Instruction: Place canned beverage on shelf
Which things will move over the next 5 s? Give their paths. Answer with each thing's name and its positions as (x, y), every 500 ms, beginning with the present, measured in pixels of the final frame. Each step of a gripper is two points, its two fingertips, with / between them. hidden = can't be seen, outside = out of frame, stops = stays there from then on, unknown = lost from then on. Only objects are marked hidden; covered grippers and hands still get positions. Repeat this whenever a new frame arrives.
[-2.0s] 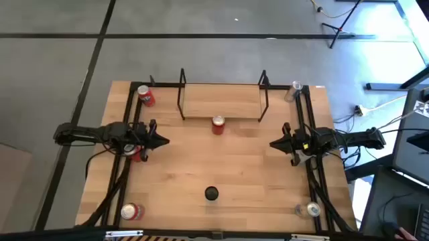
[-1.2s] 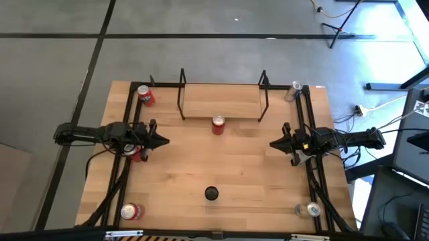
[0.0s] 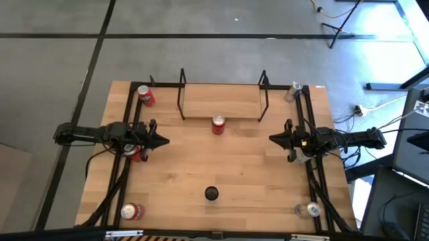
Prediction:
red soda can: (218, 125) (218, 125) (218, 125) (218, 125) (218, 125) (218, 125) (218, 125) (218, 125) (215, 119) (207, 102) (200, 91)
robot's left gripper: (170, 142)/(169, 142) (163, 122)/(163, 122) (156, 104)/(156, 104) (188, 87)/(189, 88) (209, 91)/(216, 100) (222, 106)/(226, 120) (220, 110)/(224, 122) (219, 116)/(222, 128) (219, 119)/(221, 129) (211, 99)/(214, 109) (198, 81)/(203, 90)
robot's right gripper: (269, 138)/(269, 137) (274, 132)/(274, 132) (281, 116)/(281, 116) stops

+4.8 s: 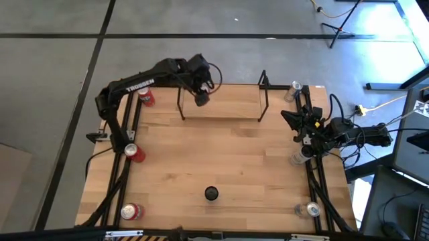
robot's left gripper: (201, 86)/(206, 95) (197, 82)/(202, 90) (196, 87)/(202, 95) (196, 84)/(203, 94) (197, 69)/(204, 81) (170, 90)/(178, 103) (151, 120)/(158, 132) (139, 136)/(142, 149) (131, 141)/(133, 154) stops

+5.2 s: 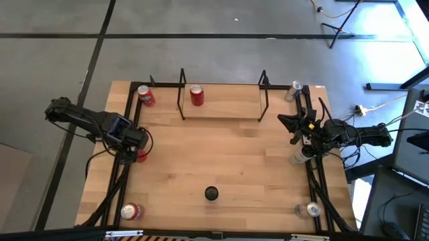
red soda can: (136, 153) (137, 154) (137, 156) (145, 154) (169, 150) (188, 148) (191, 149) (192, 151) (192, 151) (192, 151) hidden
robot's left gripper: (132, 142)/(133, 155) (133, 144)/(133, 157) (136, 145)/(135, 159) (139, 147)/(138, 157) (170, 139)/(167, 150) (191, 142)/(186, 151) (196, 142)/(188, 155) (194, 136)/(193, 152) (184, 126)/(195, 137) (186, 139)/(197, 150) (187, 142)/(197, 152)
robot's right gripper: (278, 116)/(278, 116) (278, 116)/(278, 115) (278, 116)/(278, 115) (278, 116)/(278, 115) (276, 117)/(276, 117) (270, 123)/(270, 122) stops

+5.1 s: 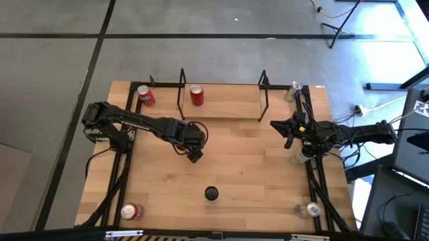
robot's left gripper: (186, 141)/(196, 152) (195, 140)/(199, 150) (199, 106)/(203, 116) (194, 100)/(198, 109) (193, 96)/(197, 106) (196, 93)/(200, 106) (205, 101)/(209, 115) (210, 124)/(212, 140) stops
robot's right gripper: (270, 123)/(270, 122) (270, 123)/(270, 122) (270, 122)/(271, 122) (271, 121)/(271, 121) (271, 121)/(271, 121) (271, 121)/(271, 121) (271, 121)/(271, 120) (278, 130)/(279, 130) (294, 147)/(294, 146) (306, 154)/(308, 149) (301, 157)/(307, 144)

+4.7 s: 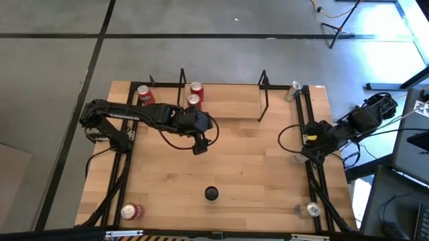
white can with black lid: (302, 155) (304, 154) (305, 154) (303, 154) (289, 157) (260, 151) (242, 146) (236, 145) (237, 145) hidden hidden
robot's left gripper: (207, 124)/(211, 140) (207, 124)/(211, 140) (207, 124)/(211, 140) (207, 124)/(211, 140) (203, 130)/(204, 147) (190, 132)/(189, 148) (187, 132)/(184, 148) (184, 132)/(181, 148) (169, 119)/(169, 136) stops
robot's right gripper: (301, 153)/(306, 143) (299, 153)/(304, 141) (303, 158)/(309, 145) (304, 157)/(307, 149) (292, 160)/(292, 151) (263, 154)/(263, 144) (240, 148)/(238, 138) (238, 150)/(240, 133) (233, 141)/(244, 126) (233, 144)/(245, 131) (233, 146)/(245, 134)

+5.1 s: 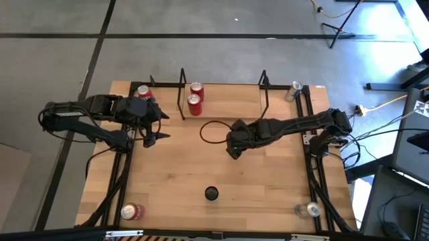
white can with black lid: hidden hidden hidden (223, 102) (220, 98) (216, 92) (213, 92) stops
robot's left gripper: (169, 119)/(170, 135) (169, 117)/(170, 134) (170, 118)/(170, 134) (170, 118)/(170, 134) (169, 115)/(171, 131) (168, 111)/(171, 128) (168, 111)/(171, 128) (168, 111)/(171, 128) (168, 112)/(171, 128) (175, 120)/(176, 136) (184, 153)/(185, 170)
robot's right gripper: (233, 146)/(246, 134) (234, 146)/(242, 137) (230, 142)/(235, 134) (225, 106)/(230, 98) (221, 89)/(226, 82) (218, 89)/(223, 82) (217, 93)/(222, 85) (213, 91)/(219, 82) (220, 95)/(226, 85) (216, 149)/(217, 135) (227, 182)/(229, 168)

